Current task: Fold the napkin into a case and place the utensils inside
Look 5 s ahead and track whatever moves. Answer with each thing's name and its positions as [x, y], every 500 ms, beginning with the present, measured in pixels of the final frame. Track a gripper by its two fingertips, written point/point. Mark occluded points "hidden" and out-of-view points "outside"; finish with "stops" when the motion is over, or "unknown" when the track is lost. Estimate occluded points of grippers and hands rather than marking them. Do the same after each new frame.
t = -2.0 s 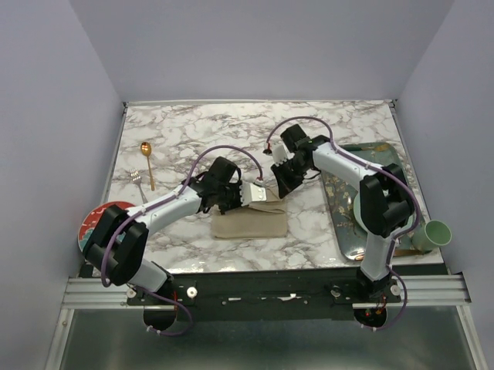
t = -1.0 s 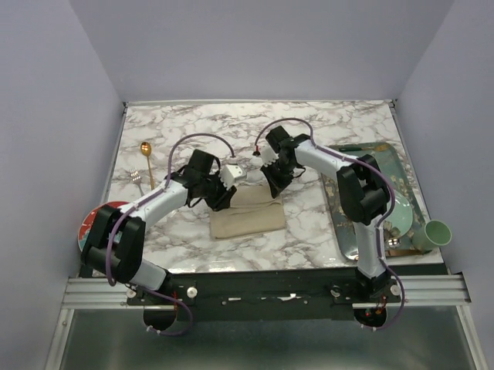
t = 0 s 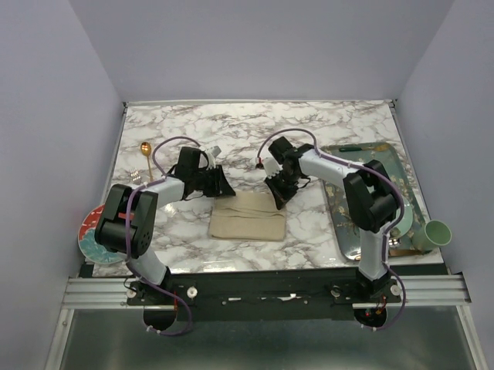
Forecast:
robot's left gripper: [233, 193]/[235, 193] [264, 192]/[264, 192] [272, 193]/[273, 193] [271, 195]/[271, 195] [271, 195]/[271, 195] [270, 194]/[273, 191] [242, 190]/[245, 188] [230, 194]/[233, 192] [239, 225]/[240, 237] [245, 240]/[243, 252] [243, 242]/[243, 242]
robot's right gripper: [279, 208]/[279, 208] [278, 207]/[278, 207] [276, 204]/[276, 204] [276, 203]/[279, 199] [270, 202]/[272, 201] [274, 211]/[275, 211] stops

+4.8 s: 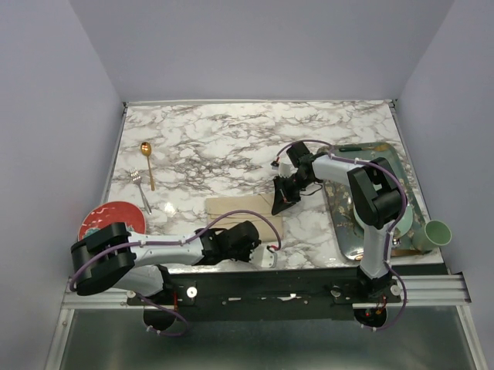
beige cloth napkin: [244, 220] [244, 218] [244, 209] [245, 208] [245, 209] [245, 208] [245, 208] [245, 208] [245, 208] [245, 214] [245, 214]
robot's left gripper: [244, 242]/[244, 244] [245, 237]/[245, 237] [249, 210]/[249, 210] [249, 198]/[249, 198] [242, 200]/[242, 200] [241, 200]/[241, 200] [242, 201]/[242, 201] [242, 201]/[242, 201] [243, 201]/[243, 201] [241, 208]/[241, 208] [227, 193]/[230, 193]
robot's right gripper: [274, 213]/[274, 213] [274, 213]/[274, 213] [274, 213]/[274, 213] [274, 213]/[274, 213] [274, 212]/[274, 212] [274, 210]/[275, 210] [278, 195]/[282, 192] [269, 192]/[275, 181] [258, 199]/[261, 188] [256, 203]/[257, 199] [259, 206]/[259, 203]

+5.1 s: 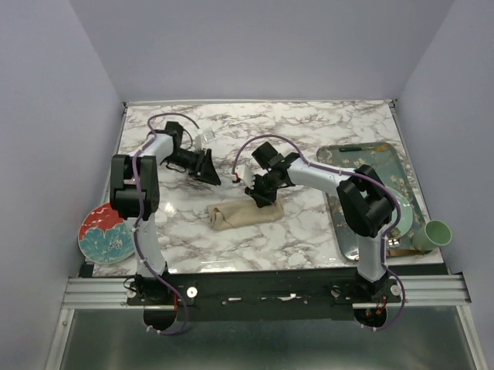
robot's left gripper: [219, 184]/[222, 183] [204, 201]/[212, 204] [211, 213]/[217, 217] [214, 208]/[214, 208] [198, 188]/[201, 188] [230, 205]/[230, 205] [230, 207]/[230, 207] [229, 207]/[229, 207] [229, 207]/[229, 207] [228, 204]/[229, 204] [229, 215]/[229, 215]
robot's right gripper: [259, 206]/[260, 204] [260, 210]/[260, 209] [260, 211]/[260, 210] [260, 211]/[260, 211] [260, 211]/[260, 211] [260, 211]/[261, 211] [262, 209]/[266, 200] [250, 217]/[253, 214] [256, 223]/[259, 223] stops

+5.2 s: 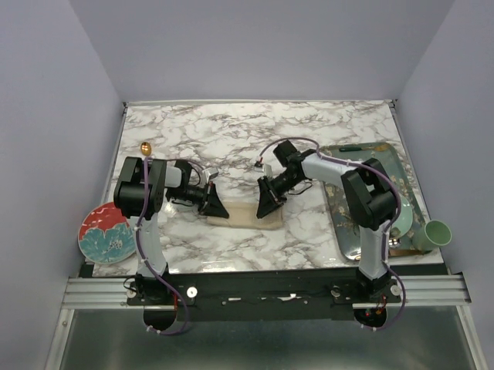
robot's left gripper: [228, 215]/[228, 215] [228, 215]/[228, 215] [230, 193]/[233, 195] [257, 193]/[257, 202] [272, 202]/[270, 210] [273, 207]/[272, 211] [271, 210]/[271, 210] [267, 216]/[267, 216] stops
robot's right gripper: [257, 217]/[260, 217] [264, 219]/[266, 220] [264, 210]/[267, 210] [281, 198]/[285, 199] [283, 203]/[287, 204] [283, 207]/[287, 208] [282, 207]/[286, 208] [283, 207]/[287, 208] [283, 207]/[286, 208] [278, 207]/[282, 208] [272, 209]/[275, 210]

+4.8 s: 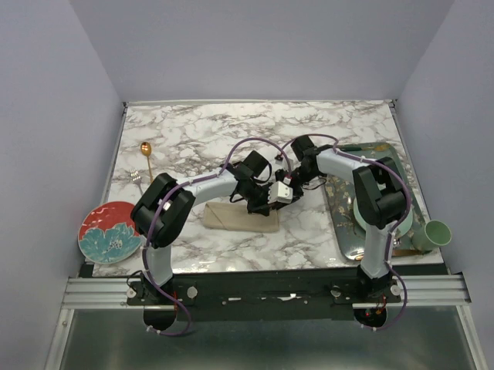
robot's left gripper: [269, 215]/[269, 215] [268, 216]/[268, 216] [259, 218]/[259, 218] [261, 217]/[261, 217] [261, 216]/[261, 216] [261, 216]/[261, 216] [260, 216]/[260, 216] [261, 215]/[261, 215] [263, 209]/[263, 209] [267, 202]/[267, 202] [267, 205]/[267, 205]

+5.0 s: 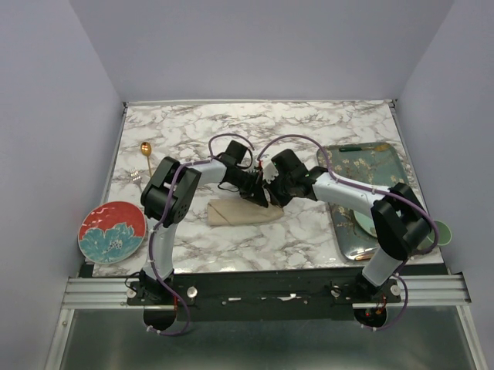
robot's left gripper: [267, 205]/[267, 205] [270, 203]/[270, 203] [267, 199]/[269, 199] [262, 200]/[263, 200] [274, 206]/[274, 206] [275, 207]/[275, 207] [272, 203]/[272, 203] [269, 204]/[269, 204] [276, 207]/[276, 207] [275, 206]/[276, 205] [254, 195]/[255, 194]
robot's right gripper: [272, 203]/[272, 203] [273, 202]/[273, 202] [275, 202]/[275, 202] [275, 204]/[275, 204] [277, 205]/[277, 205] [277, 205]/[277, 205] [278, 207]/[278, 207] stops

